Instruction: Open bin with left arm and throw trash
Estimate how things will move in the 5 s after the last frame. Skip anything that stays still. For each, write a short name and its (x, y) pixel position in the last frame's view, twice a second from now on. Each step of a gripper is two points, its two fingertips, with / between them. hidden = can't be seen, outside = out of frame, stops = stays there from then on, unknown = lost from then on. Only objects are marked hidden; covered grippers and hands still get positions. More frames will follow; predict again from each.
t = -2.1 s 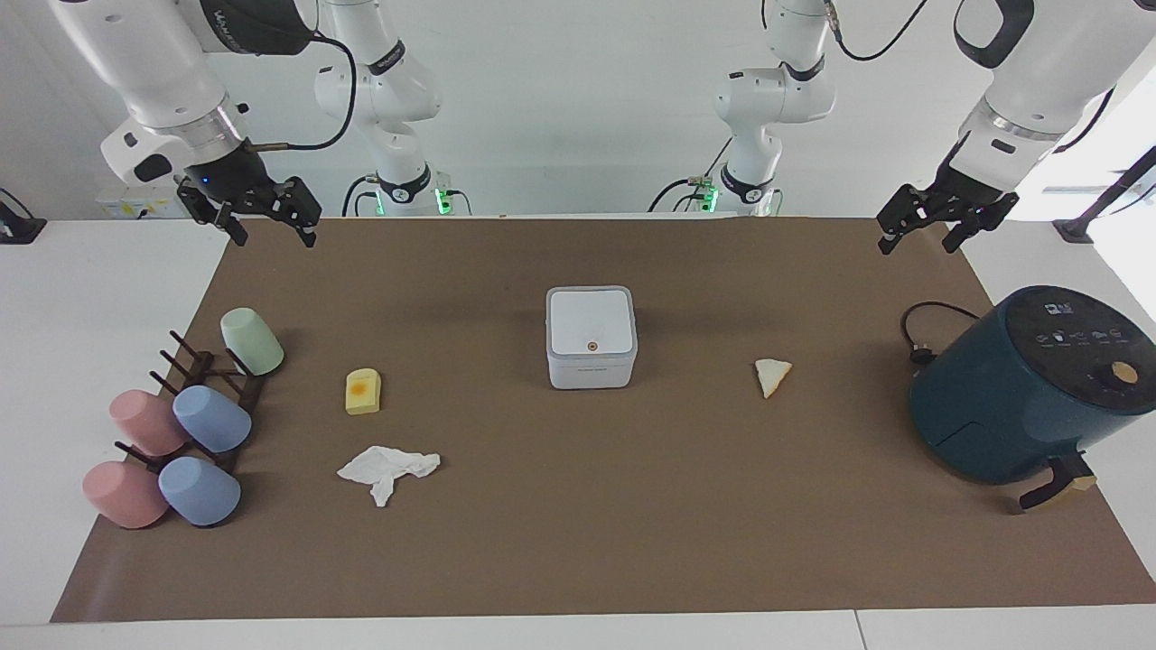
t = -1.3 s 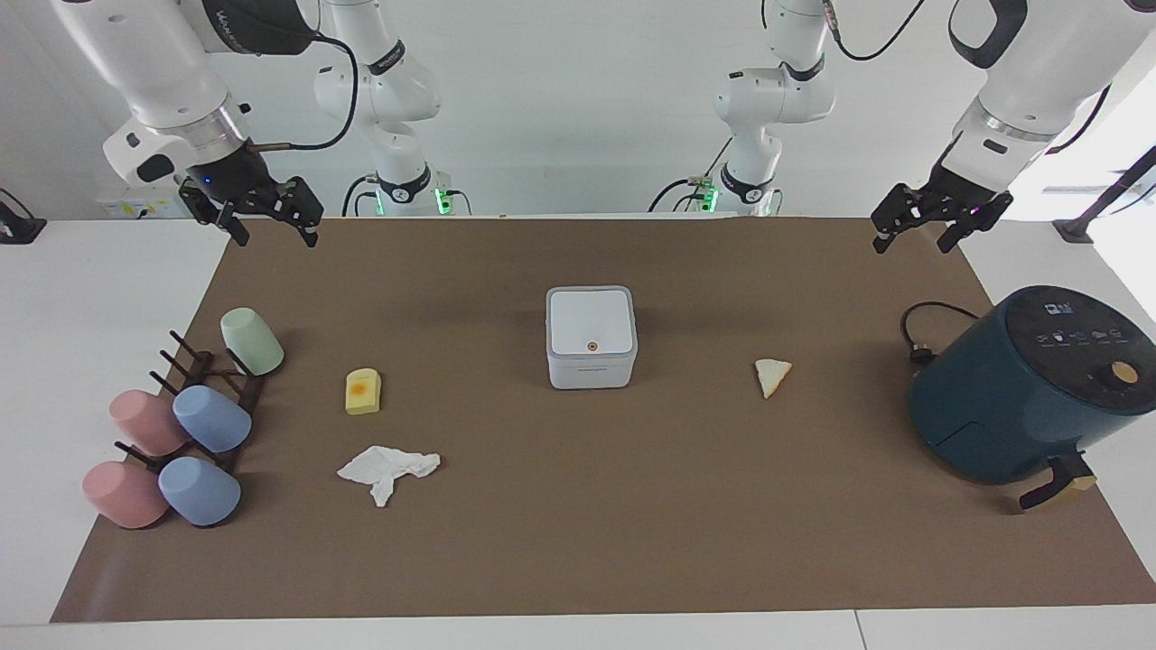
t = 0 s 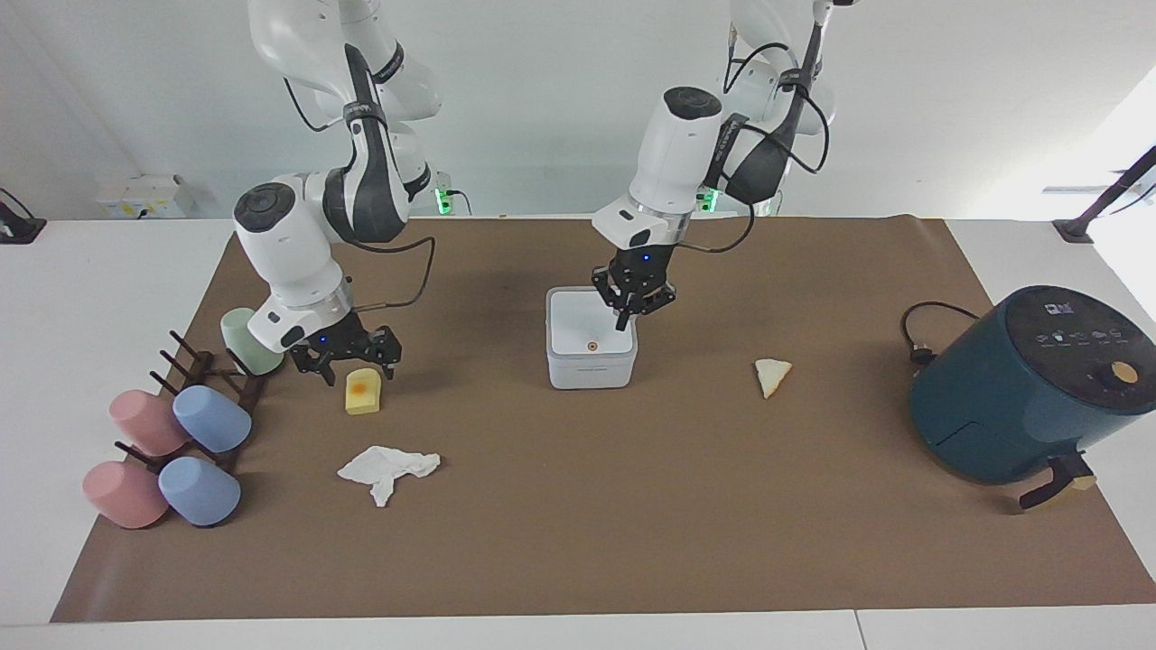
yellow sponge piece: (363, 392) (363, 392) (362, 392) (373, 385) (439, 354) (561, 316) (572, 311) (568, 311) (570, 316) stops
triangular bread piece: (771, 376) (771, 376) (771, 376) (771, 376) (771, 376) (771, 376) (771, 376) (771, 377) (769, 367) (763, 350) (640, 340)
robot's left gripper: (622, 327)/(622, 327) (598, 354)/(599, 354) (603, 339)/(604, 339) (689, 290)/(697, 291) (764, 285)/(818, 288) (774, 328)/(830, 335) (745, 379)/(794, 388) (757, 379)/(781, 385) (769, 369)/(782, 372) (762, 347)/(771, 349) (630, 340)/(639, 341)
robot's right gripper: (334, 382)/(388, 376) (333, 385)/(384, 376) (345, 391)/(380, 384) (356, 382)/(363, 381) (440, 343)/(446, 343) (574, 306)/(580, 307) (571, 303)/(592, 304) (568, 302)/(605, 304) (568, 302)/(607, 304) (464, 347)/(510, 342) (403, 412)/(453, 390)

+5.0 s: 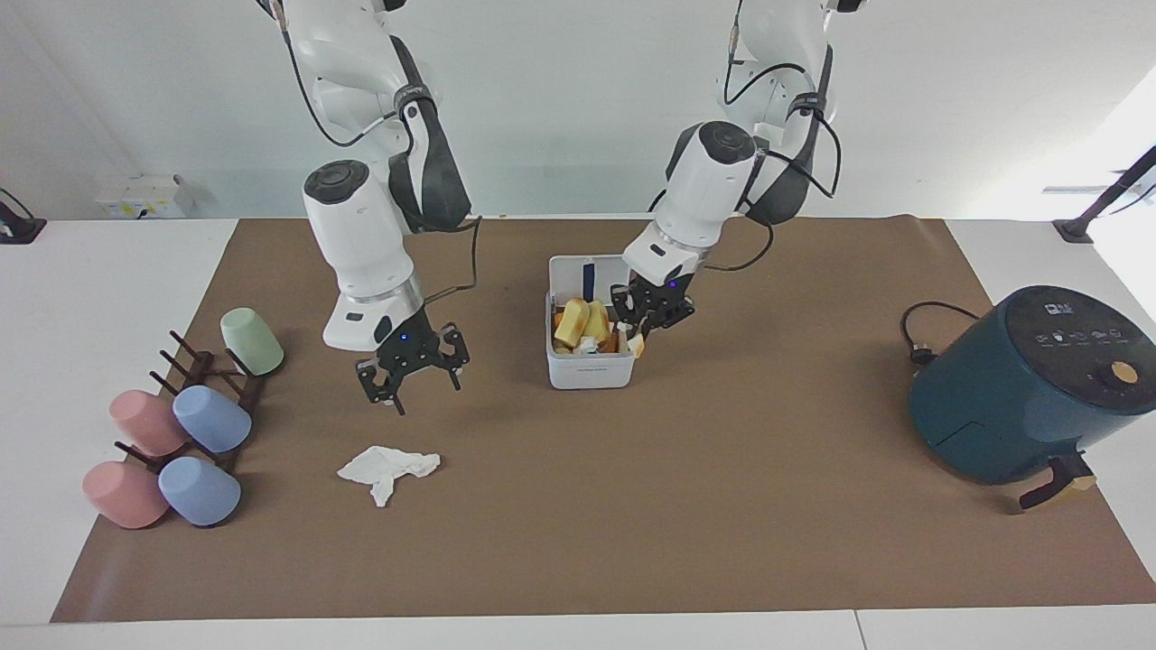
triangular bread piece: (634, 339) (599, 329) (596, 329) (598, 329) (598, 329) (598, 329) (597, 329) (595, 329) (593, 327) stops
crumpled white tissue: (387, 471) (387, 471) (387, 471) (396, 462) (425, 424) (516, 374) (604, 341) (613, 333) stops
robot's left gripper: (627, 338)/(636, 340) (589, 325)/(599, 326) (575, 314)/(624, 321) (657, 302)/(708, 304) (795, 303)/(851, 306) (883, 267)/(943, 270) (889, 252)/(951, 255) (878, 259)/(937, 262) stops
robot's right gripper: (400, 415)/(451, 392) (381, 471)/(424, 434) (370, 476)/(406, 439) (392, 460)/(402, 450) (406, 410)/(407, 409) (536, 350)/(537, 350) (615, 322)/(616, 322) (610, 321)/(610, 321) (596, 314)/(597, 314) (581, 305)/(609, 308) (563, 306)/(597, 309)

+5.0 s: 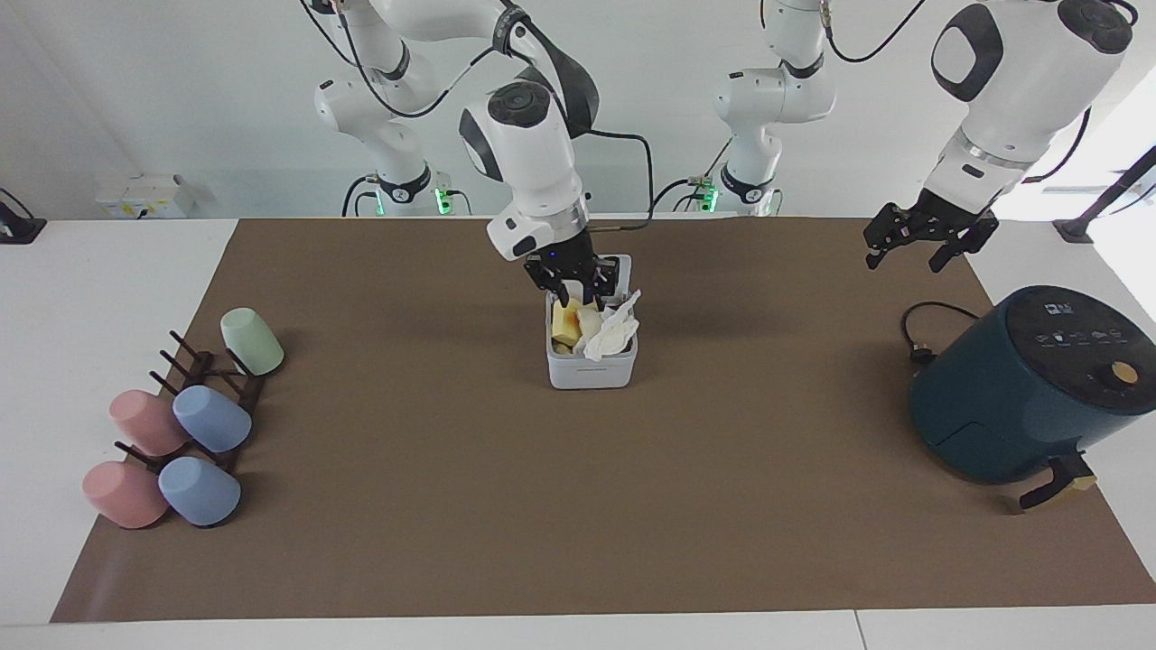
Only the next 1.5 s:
robot's right gripper: (557, 307)/(594, 310) (384, 336)/(448, 331) (273, 280)/(341, 277) (246, 244)/(313, 245)

